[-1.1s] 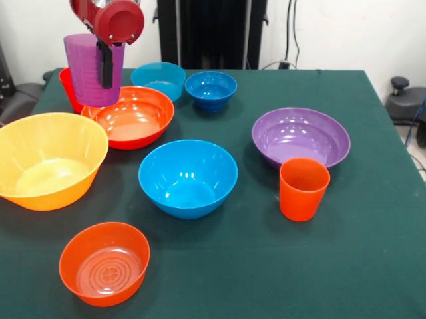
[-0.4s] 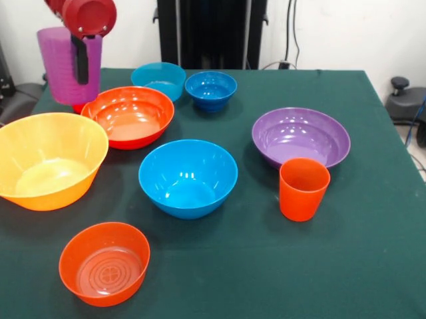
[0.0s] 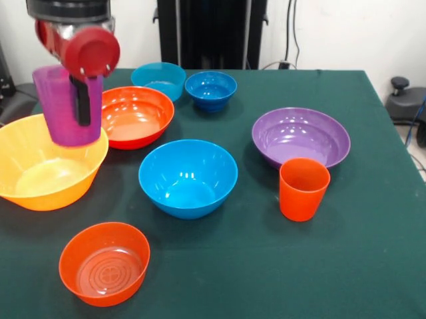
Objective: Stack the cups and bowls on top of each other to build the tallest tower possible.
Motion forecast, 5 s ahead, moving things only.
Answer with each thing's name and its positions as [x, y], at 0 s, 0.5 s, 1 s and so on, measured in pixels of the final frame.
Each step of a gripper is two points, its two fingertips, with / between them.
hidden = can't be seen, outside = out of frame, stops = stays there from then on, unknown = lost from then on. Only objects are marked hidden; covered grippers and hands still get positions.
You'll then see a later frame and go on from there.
purple cup: [69, 104] [73, 157] [75, 197] [78, 222] [85, 233] [105, 249] [113, 254] [113, 247] stops
orange bowl with embossed base: [104, 264] [104, 264] [104, 264] [104, 264] [104, 264] [105, 264] [107, 267] [112, 269] [114, 265] stops
gripper: [82, 130]/[82, 130] [89, 187]/[89, 187] [93, 226]/[93, 226] [98, 250]/[98, 250] [102, 254]/[102, 254] [126, 272]/[126, 272] [136, 277]/[136, 277] [132, 265]/[132, 265] [129, 264]/[129, 264] [130, 268]/[127, 264] [134, 276]/[117, 257]

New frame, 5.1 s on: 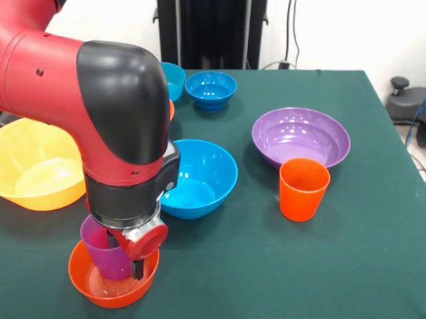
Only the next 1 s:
gripper: [134, 276]/[117, 257] [137, 273]/[119, 253] [119, 261]/[100, 240]

